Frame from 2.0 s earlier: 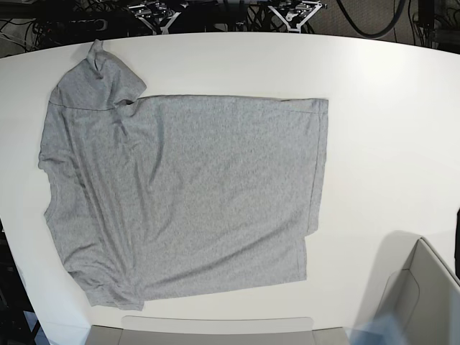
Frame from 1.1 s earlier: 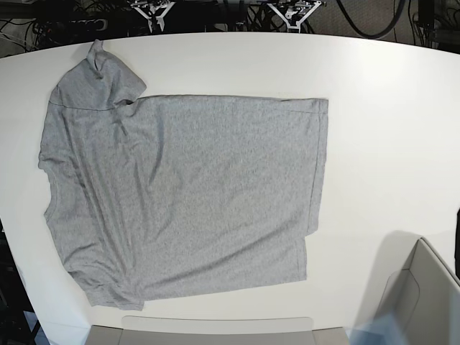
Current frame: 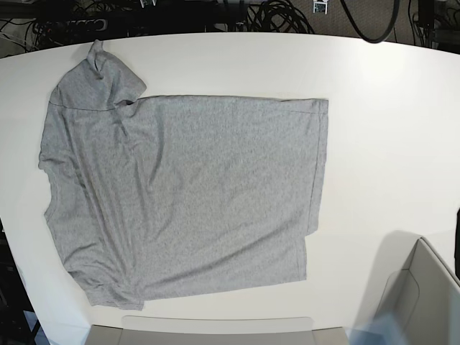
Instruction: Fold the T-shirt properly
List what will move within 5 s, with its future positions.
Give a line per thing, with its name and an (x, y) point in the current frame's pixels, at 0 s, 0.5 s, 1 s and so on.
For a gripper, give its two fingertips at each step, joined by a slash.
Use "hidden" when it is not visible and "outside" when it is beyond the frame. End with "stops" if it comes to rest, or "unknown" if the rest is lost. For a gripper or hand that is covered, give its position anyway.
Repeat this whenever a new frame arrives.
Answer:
robot's left gripper: outside outside outside (373, 11)/(373, 11) (368, 13)/(368, 13) (369, 23)/(369, 23) (368, 37)/(368, 37) (373, 48)/(372, 48) (373, 55)/(373, 55) (372, 61)/(372, 61) (369, 66)/(369, 66)
robot's right gripper: outside outside outside (121, 27)/(120, 27) (99, 53)/(94, 53) (88, 80)/(84, 82) (52, 69)/(45, 69) (72, 56)/(67, 54) (59, 68)/(53, 66) (50, 84)/(43, 83) (61, 80)/(52, 77)

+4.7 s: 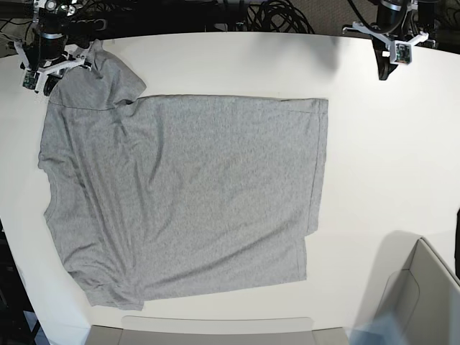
robot's left gripper: (372, 62)/(372, 62) (369, 65)/(369, 65) (371, 66)/(370, 66) (370, 67)/(370, 67) (371, 67)/(371, 67) (372, 72)/(372, 72) (371, 93)/(362, 94) (343, 114)/(335, 120) (331, 93)/(322, 100) (308, 104)/(297, 111) (302, 107)/(301, 107)
robot's right gripper: (43, 91)/(35, 88) (72, 67)/(62, 66) (79, 60)/(56, 56) (84, 64)/(64, 50) (92, 80)/(79, 62) (78, 85)/(71, 65) (92, 86)/(85, 68) (92, 83)/(84, 65) (92, 82)/(84, 64) (92, 82)/(85, 64) (86, 70)/(85, 66)

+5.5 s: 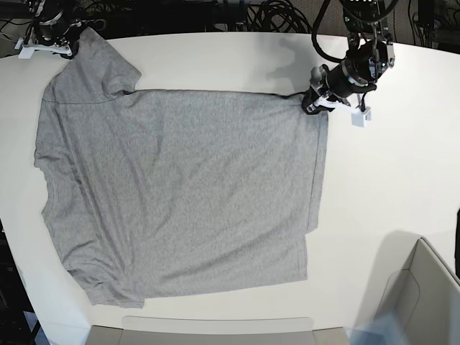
grey T-shirt: (175, 183) (190, 170) (206, 160) (206, 160) (206, 160) (206, 160) (206, 160) (206, 160) (203, 160) (196, 162) (194, 173)
robot's left gripper: (310, 99)/(309, 99) (334, 81)/(334, 82) (348, 81)/(347, 82) (348, 81)/(348, 82) (348, 81)/(347, 82) (345, 78)/(345, 78) (345, 82)/(344, 83) (345, 87)/(344, 87) (344, 86)/(344, 87) (343, 95)/(342, 96) (342, 99)/(342, 99)
robot's right gripper: (70, 54)/(70, 53) (54, 48)/(54, 48) (60, 56)/(60, 56) (69, 55)/(66, 50) (66, 56)/(60, 47) (80, 67)/(74, 57) (94, 68)/(87, 59) (124, 63)/(116, 54) (109, 58)/(108, 58) (73, 68)/(72, 67) (63, 87)/(62, 87)

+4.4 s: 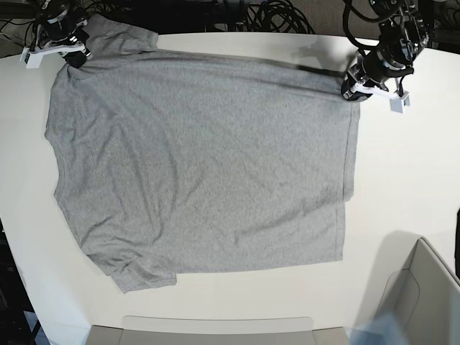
grey T-shirt: (196, 160) (194, 171) (193, 182) (195, 193) (195, 197) (195, 201) (196, 204) (197, 207) stops
robot's left gripper: (342, 92)/(342, 93) (344, 96)/(343, 96) (341, 128)/(340, 129) (339, 150)/(338, 150) (332, 165)/(331, 166) (332, 173)/(331, 174) (332, 187)/(332, 188) (332, 190)/(331, 191) (334, 183)/(328, 190) (336, 189)/(329, 196) (336, 160)/(329, 166)
robot's right gripper: (77, 65)/(76, 64) (65, 83)/(64, 82) (58, 113)/(57, 112) (74, 154)/(73, 153) (72, 167)/(71, 166) (81, 178)/(80, 177) (76, 194)/(75, 194) (79, 195)/(78, 194) (83, 205)/(73, 200) (56, 206)/(45, 199) (47, 136)/(33, 126)

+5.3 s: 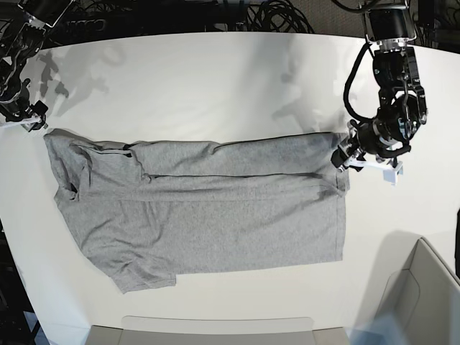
grey T-shirt: (198, 208) (198, 208) (198, 208) (198, 208) (198, 208) (198, 208) (198, 208) (201, 198) (206, 182) (215, 155) (218, 144)
robot's left gripper: (336, 155)/(329, 161) (334, 146)/(327, 151) (343, 134)/(335, 143) (344, 136)/(337, 144) (343, 145)/(336, 153) (332, 145)/(324, 155) (326, 142)/(320, 151) (327, 138)/(326, 139) (349, 120)/(348, 121) (365, 90)/(364, 91) (369, 81)/(368, 82)
robot's right gripper: (43, 128)/(31, 116) (54, 145)/(42, 134) (52, 147)/(41, 135) (53, 146)/(41, 134) (53, 146)/(41, 134) (52, 147)/(41, 135) (52, 146)/(41, 135) (47, 141)/(46, 139) (46, 127)/(44, 126) (51, 96)/(49, 95) (51, 87)/(49, 86)

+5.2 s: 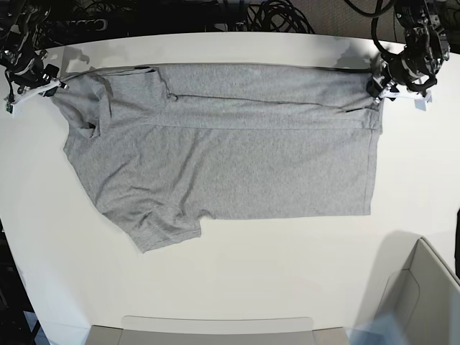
robot's left gripper: (373, 79)/(367, 85) (392, 73)/(385, 81) (417, 110)/(409, 117) (375, 172)/(365, 177) (370, 181)/(362, 188) (367, 182)/(358, 189) (366, 181)/(358, 188) (362, 180)/(354, 187) (359, 179)/(350, 187) stops
robot's right gripper: (53, 92)/(46, 88) (50, 94)/(39, 88) (21, 128)/(10, 122) (68, 199)/(54, 197) (126, 191)/(114, 190) (116, 147)/(103, 146) (103, 215)/(88, 214) (109, 215)/(91, 211) (122, 214)/(105, 211) (126, 212)/(110, 208) (141, 206)/(127, 201)

